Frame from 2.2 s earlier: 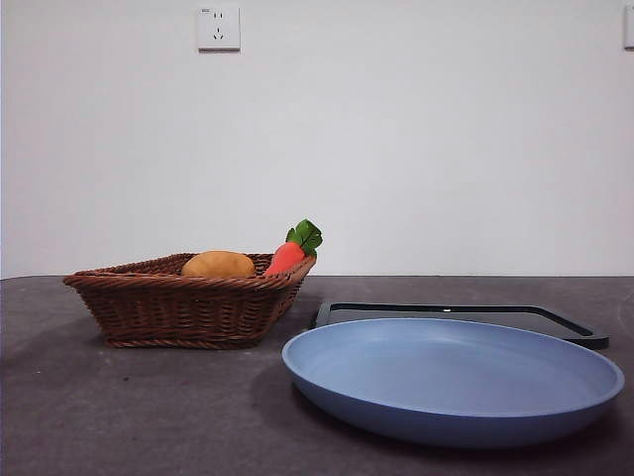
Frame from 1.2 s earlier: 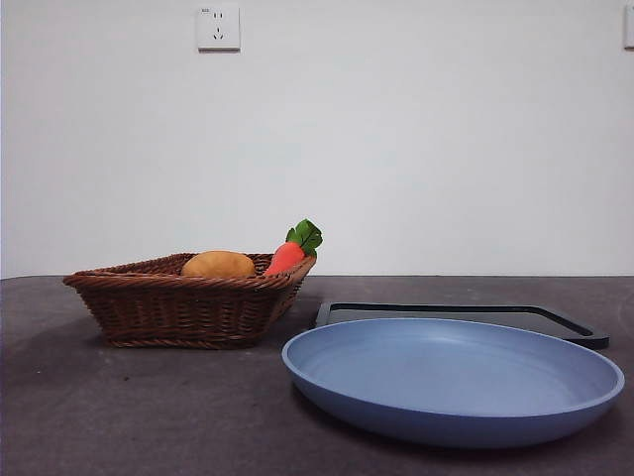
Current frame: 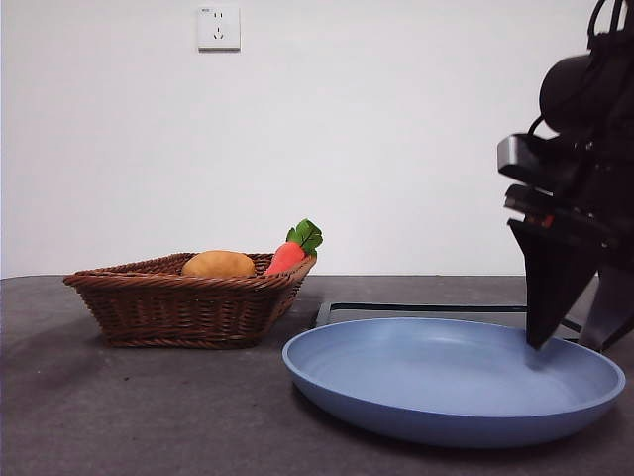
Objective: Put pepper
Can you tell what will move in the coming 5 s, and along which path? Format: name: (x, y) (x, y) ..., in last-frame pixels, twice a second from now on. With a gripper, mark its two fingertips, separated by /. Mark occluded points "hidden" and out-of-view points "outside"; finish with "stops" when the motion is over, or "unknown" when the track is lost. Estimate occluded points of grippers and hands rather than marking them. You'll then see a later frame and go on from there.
blue plate: (454, 381) (456, 383) (482, 291) (523, 149) (533, 134) (532, 133) (501, 174) (446, 212) (428, 225) (436, 234) (442, 240)
green pepper: hidden hidden hidden hidden hidden hidden (243, 130) (321, 162) (386, 204) (398, 218) (414, 227)
left gripper: outside outside outside (103, 203)/(168, 173) (157, 285)/(222, 278) (170, 301)/(213, 298) (189, 208)/(226, 213) (274, 167)/(317, 177) (337, 208)/(387, 217) (337, 137)/(384, 124) outside
right gripper: (535, 348)/(584, 357) (554, 365)/(564, 366) (585, 254)/(594, 256) (630, 130)/(632, 134) outside outside (576, 195)/(585, 197) (550, 204)/(560, 208) (535, 215)/(544, 221) (541, 223)/(549, 228) (538, 234)/(546, 238)

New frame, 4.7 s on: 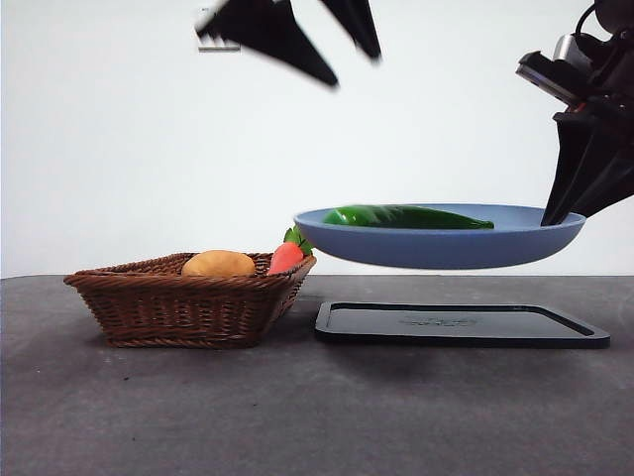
blue plate: (440, 235) (444, 243) (446, 284) (446, 309) stops
green pepper: (404, 219) (420, 232) (428, 274) (428, 298) stops
right gripper: (543, 226)/(551, 230) (534, 239)/(542, 243) (530, 285)/(538, 289) (537, 234)/(559, 244) (562, 58)/(593, 77) outside outside outside outside outside outside

